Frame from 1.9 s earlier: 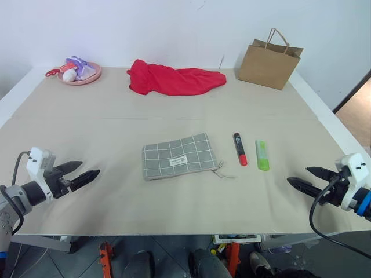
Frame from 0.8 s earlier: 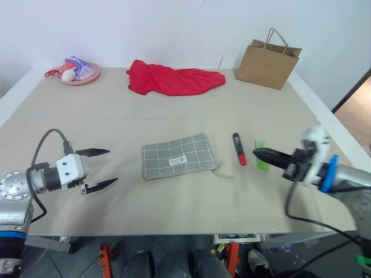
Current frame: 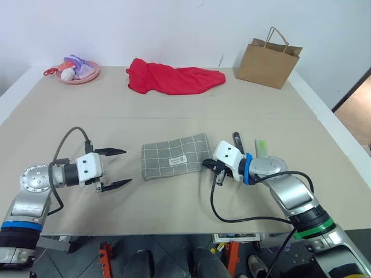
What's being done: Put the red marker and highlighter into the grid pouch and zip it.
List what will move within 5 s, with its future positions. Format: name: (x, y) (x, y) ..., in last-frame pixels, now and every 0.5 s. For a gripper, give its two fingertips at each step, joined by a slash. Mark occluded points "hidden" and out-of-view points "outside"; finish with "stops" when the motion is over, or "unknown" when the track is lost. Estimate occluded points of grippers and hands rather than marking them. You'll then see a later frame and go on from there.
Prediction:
grey grid pouch: (177, 156) (177, 156) (177, 156) (177, 156) (177, 156) (176, 156) (173, 157) (172, 156) (169, 147) (167, 138) (166, 133)
left gripper: (127, 152)/(132, 179) (147, 152)/(148, 179) (146, 154)/(145, 182) (153, 153)/(151, 180) (160, 152)/(157, 177) (160, 166)/(157, 173) (161, 171)/(158, 175) (157, 168)/(155, 173) (156, 158)/(155, 163) (155, 149)/(156, 153) (155, 145)/(156, 149)
right gripper: (204, 161)/(202, 164) (200, 159)/(198, 162) (199, 159)/(197, 162) (199, 159)/(197, 162) (198, 158)/(197, 161) (198, 158)/(197, 161) (198, 158)/(196, 162) (198, 147)/(190, 167) (200, 140)/(194, 154) (202, 134)/(197, 141) (198, 130)/(196, 134)

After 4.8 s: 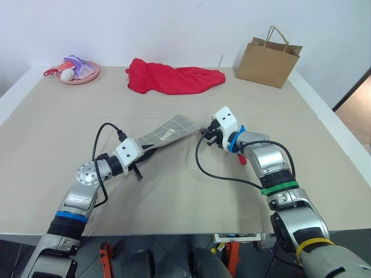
grey grid pouch: (166, 134) (166, 132) (164, 126) (164, 122) (171, 131) (174, 136) (175, 133) (176, 130) stops
green highlighter: hidden hidden (262, 155) (262, 155) hidden (262, 155) (262, 155) (262, 155) (262, 155) (262, 151) (253, 142)
left gripper: (155, 145)/(156, 149) (155, 144)/(157, 149) (156, 144)/(158, 149) (158, 144)/(159, 149) (158, 144)/(161, 149) (159, 144)/(160, 149) (157, 140)/(160, 144) (155, 136)/(160, 140) stops
right gripper: (203, 129)/(200, 133) (191, 132)/(189, 136) (176, 138)/(174, 141) (173, 140)/(171, 144) (179, 142)/(176, 146) (177, 148)/(171, 157) (216, 146)/(207, 155) (256, 144)/(243, 152) (268, 149)/(256, 155) (264, 151)/(254, 153) (255, 141)/(247, 147)

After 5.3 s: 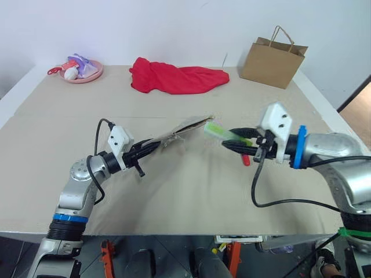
grey grid pouch: (177, 131) (178, 133) (178, 136) (176, 134) (171, 135) (171, 134) (167, 138) (166, 124) (169, 142) (166, 140) (167, 138)
green highlighter: (228, 135) (221, 140) (217, 142) (213, 141) (203, 141) (199, 138) (184, 139) (181, 130) (183, 148) (181, 146) (184, 144)
left gripper: (157, 138)/(161, 141) (157, 139)/(162, 143) (158, 144)/(162, 148) (158, 145)/(162, 149) (157, 147)/(160, 151) (157, 147)/(160, 151) (158, 147)/(161, 151) (158, 147)/(161, 151) (158, 147)/(162, 152) (160, 147)/(163, 152) (163, 147)/(166, 152)
right gripper: (229, 130)/(221, 143) (221, 135)/(216, 147) (218, 137)/(212, 149) (213, 136)/(208, 147) (204, 136)/(199, 147) (200, 133)/(194, 142) (185, 135)/(183, 145) (186, 124)/(182, 136) (184, 142)/(180, 154) (182, 140)/(179, 152) (185, 137)/(182, 150)

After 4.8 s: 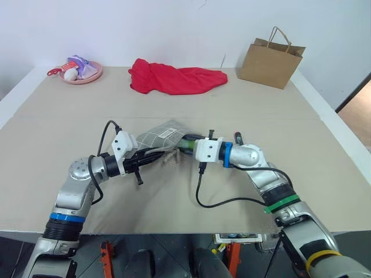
grey grid pouch: (164, 137) (172, 141) (173, 139) (174, 141) (179, 145) (184, 146) (186, 147) (184, 147) (178, 146) (178, 143) (182, 145)
green highlighter: (180, 142) (190, 146) (200, 148) (205, 145) (204, 142) (220, 157) (223, 155) (215, 152) (194, 150) (195, 141) (197, 142)
left gripper: (161, 147)/(165, 152) (165, 148)/(168, 153) (158, 142)/(161, 146) (156, 142)/(159, 146) (160, 145)/(163, 150) (161, 146)/(165, 150) (162, 146)/(166, 151) (164, 148)/(168, 153) (166, 151)/(169, 156) stops
right gripper: (181, 136)/(179, 149) (191, 139)/(188, 152) (200, 142)/(197, 154) (205, 139)/(203, 152) (205, 136)/(202, 149) (219, 150)/(216, 164) (222, 149)/(218, 162) (213, 146)/(211, 158) (194, 143)/(191, 157) (187, 137)/(180, 163) (204, 137)/(194, 161)

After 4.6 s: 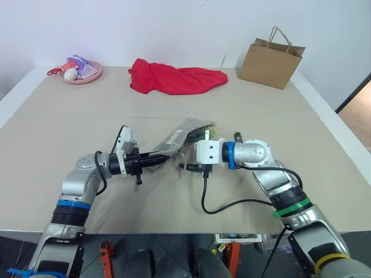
grey grid pouch: (178, 142) (183, 145) (187, 149) (190, 153) (190, 154) (191, 155) (187, 154) (178, 152) (174, 151) (180, 143) (181, 139)
green highlighter: (196, 139) (198, 142) (199, 146) (200, 151) (199, 153) (200, 154) hidden hidden hidden hidden (194, 134)
black marker with red cap: (240, 149) (240, 149) (240, 149) (243, 148) (238, 132) (233, 156) (216, 154) (192, 155) hidden (192, 140) (190, 138)
left gripper: (166, 151)/(170, 156) (167, 150)/(170, 155) (167, 149)/(170, 154) (167, 151)/(171, 156) (168, 153)/(171, 158) (168, 154)/(172, 160) (169, 156)/(173, 161) (168, 158)/(171, 162) (168, 157)/(172, 161) (166, 145)/(170, 148) (166, 140)/(170, 143)
right gripper: (187, 136)/(179, 165) (208, 138)/(197, 160) (229, 140)/(216, 154) (243, 144)/(233, 149) (240, 131)/(233, 136) (232, 152)/(229, 161) (209, 149)/(208, 159) (189, 151)/(187, 159) (184, 147)/(183, 158) (201, 134)/(198, 148) (204, 125)/(199, 141)

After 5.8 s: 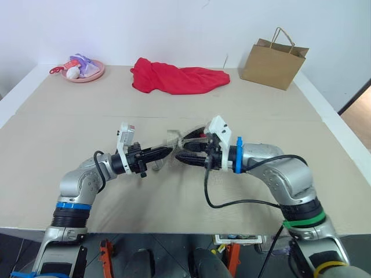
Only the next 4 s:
grey grid pouch: (181, 145) (182, 145) (182, 144) (185, 145) (190, 146) (194, 148) (215, 169) (214, 175) (214, 175)
left gripper: (169, 146)/(173, 149) (169, 146)/(173, 149) (169, 145)/(173, 148) (170, 146)/(174, 149) (171, 146)/(175, 149) (172, 147)/(176, 150) (189, 162)/(192, 168) (177, 140)/(183, 150) (94, 153)/(109, 153)
right gripper: (182, 145)/(175, 156) (181, 145)/(176, 157) (178, 144)/(176, 149) (196, 144)/(192, 151) (219, 144)/(213, 155) (242, 144)/(234, 160) (270, 144)/(259, 158) (276, 145)/(263, 157) (271, 156)/(258, 164)

